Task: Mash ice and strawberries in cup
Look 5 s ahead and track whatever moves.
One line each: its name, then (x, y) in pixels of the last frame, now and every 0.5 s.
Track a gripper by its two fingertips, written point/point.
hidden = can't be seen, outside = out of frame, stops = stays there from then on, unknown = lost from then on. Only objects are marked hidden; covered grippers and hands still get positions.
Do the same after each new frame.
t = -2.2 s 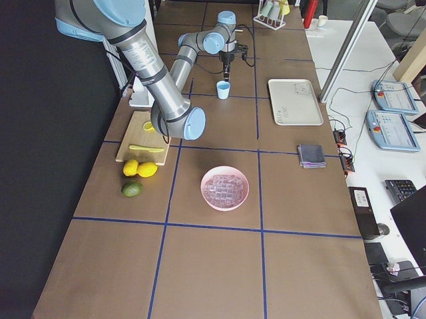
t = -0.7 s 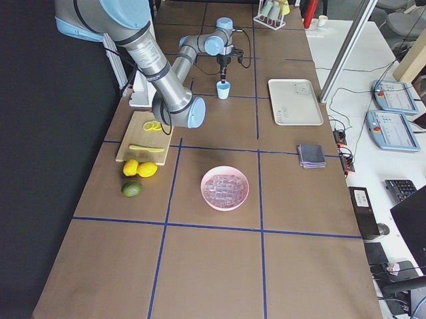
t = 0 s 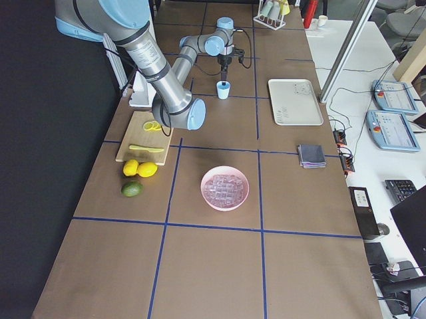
robot's left gripper: outside outside outside/(232, 3) (229, 16)/(230, 21) (227, 29)/(228, 34) (226, 32)/(226, 37) (224, 33)/(224, 39) (222, 37)/(222, 42) stops
robot's right gripper: (225, 76)/(224, 85) (236, 75)/(235, 85) (252, 93)/(256, 105) (257, 123)/(265, 138) (252, 144)/(260, 162) (243, 168)/(250, 189) (238, 184)/(244, 207) stops

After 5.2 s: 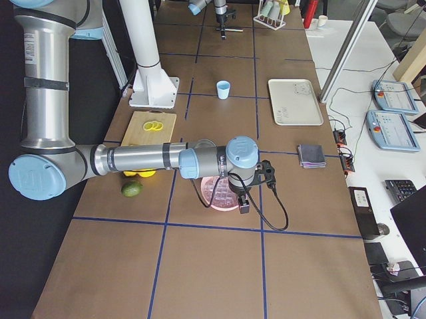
small red strawberry: (224, 39) (224, 47) (225, 56) (225, 65) (224, 75) (224, 82) hidden hidden hidden hidden hidden
robot's left gripper: (222, 38)/(222, 41) (224, 36)/(224, 39) (224, 47)/(225, 50) (223, 64)/(224, 67) (221, 76)/(222, 79) (223, 81)/(224, 84) (223, 80)/(224, 85) (224, 75)/(226, 83) (229, 54)/(229, 61) (238, 27)/(236, 34) (240, 10)/(238, 16)
robot's right gripper: (237, 186)/(242, 209) (235, 192)/(240, 215) (234, 199)/(239, 223) (234, 200)/(239, 224) (234, 200)/(239, 224) (235, 200)/(240, 224) (234, 200)/(239, 224) (234, 200)/(239, 224) (235, 200)/(240, 224) (233, 201)/(237, 225) (231, 200)/(233, 225)

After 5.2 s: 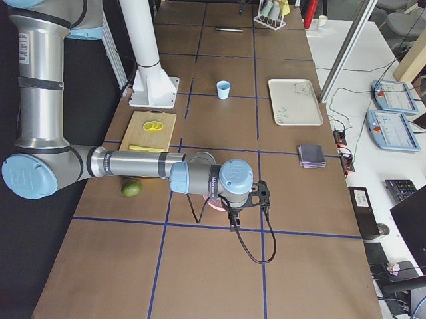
steel muddler with black tip: (229, 29) (229, 29) (229, 29) (229, 29) (229, 29) (229, 29) (231, 28) (237, 26) (243, 23) (247, 24) (248, 28)
robot's left gripper: (239, 9)/(238, 15) (238, 15)/(238, 21) (235, 25)/(235, 31) (233, 27)/(234, 33) (233, 27)/(233, 33) (233, 29)/(233, 34) (233, 31)/(233, 33) (235, 30)/(235, 32) (243, 26)/(242, 28) (254, 22)/(253, 24) (254, 27)/(251, 28)

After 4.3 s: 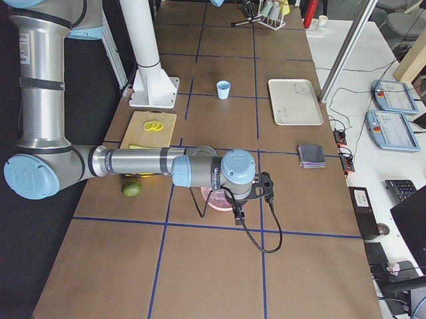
steel muddler with black tip: (247, 22) (248, 27) (248, 31) (249, 36) (241, 48) (236, 55) (232, 61) (227, 67) (227, 71) (227, 74) (227, 75)
robot's left gripper: (251, 23)/(250, 24) (255, 25)/(253, 26) (255, 26)/(252, 27) (254, 30)/(251, 31) (247, 42)/(243, 44) (237, 51)/(233, 52) (232, 59)/(229, 60) (232, 62)/(228, 63) (232, 65)/(228, 66) (232, 68)/(229, 69) (233, 69)/(229, 70)

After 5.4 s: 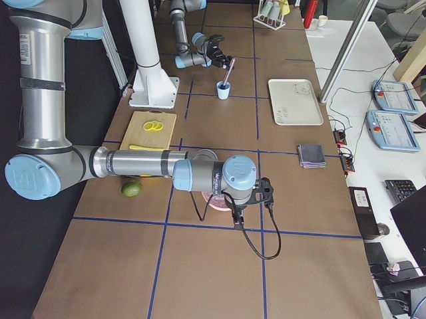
steel muddler with black tip: (228, 75) (235, 64) (242, 52) (250, 41) (245, 32) (240, 25) (235, 21) (233, 22) (232, 23) (231, 25) (230, 28)
robot's left gripper: (233, 68)/(230, 69) (235, 54)/(232, 55) (247, 42)/(244, 42) (258, 37)/(256, 36) (251, 34)/(251, 34) (245, 24)/(245, 24) (239, 22)/(239, 23) (237, 21)/(237, 23) (235, 24)/(235, 26) (233, 28)/(233, 30) (234, 29)/(233, 31)

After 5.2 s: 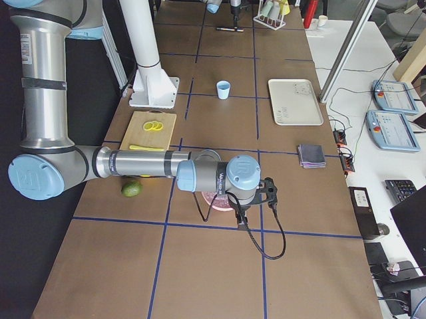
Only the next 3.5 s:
robot's left gripper: (234, 28)/(234, 32) (234, 26)/(232, 31) (236, 11)/(233, 17) outside/(233, 1) stops

